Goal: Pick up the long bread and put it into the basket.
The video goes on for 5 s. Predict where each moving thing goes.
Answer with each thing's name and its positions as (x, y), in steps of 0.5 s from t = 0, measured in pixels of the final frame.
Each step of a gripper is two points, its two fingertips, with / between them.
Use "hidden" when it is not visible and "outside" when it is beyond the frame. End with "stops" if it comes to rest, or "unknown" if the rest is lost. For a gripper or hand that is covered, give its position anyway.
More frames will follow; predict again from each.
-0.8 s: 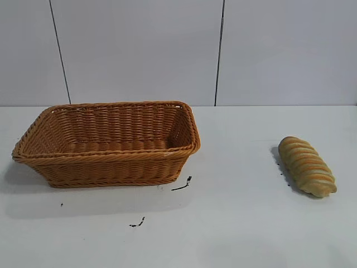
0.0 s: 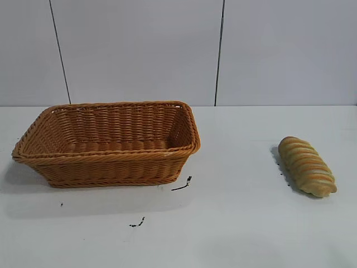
long ridged bread: (307, 166) (307, 166) (307, 166) (307, 166) (307, 166) (307, 166) (309, 167) (313, 137) (303, 79) (242, 44) (154, 62)
black robot gripper: outside outside (345, 125)/(356, 126) (308, 131)/(346, 132) (281, 152)/(336, 152) (275, 167)/(326, 167) (291, 170)/(318, 169) (303, 142)/(318, 139) (292, 86)/(308, 82) (232, 53)/(246, 48) (149, 74)/(159, 67)

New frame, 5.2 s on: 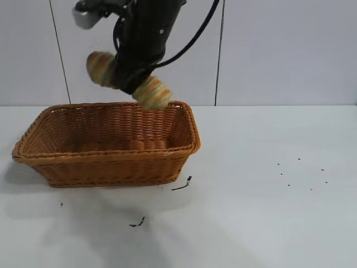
long ridged bread: (129, 80) (117, 110) (108, 128) (107, 139) stops
black robot gripper: (126, 94)/(133, 86) (114, 127)/(122, 118) (103, 141)/(118, 131) (101, 130)/(118, 121) (111, 81)/(160, 70) (201, 70)/(247, 67) (263, 71)/(311, 73) (292, 74)/(346, 77) outside outside outside

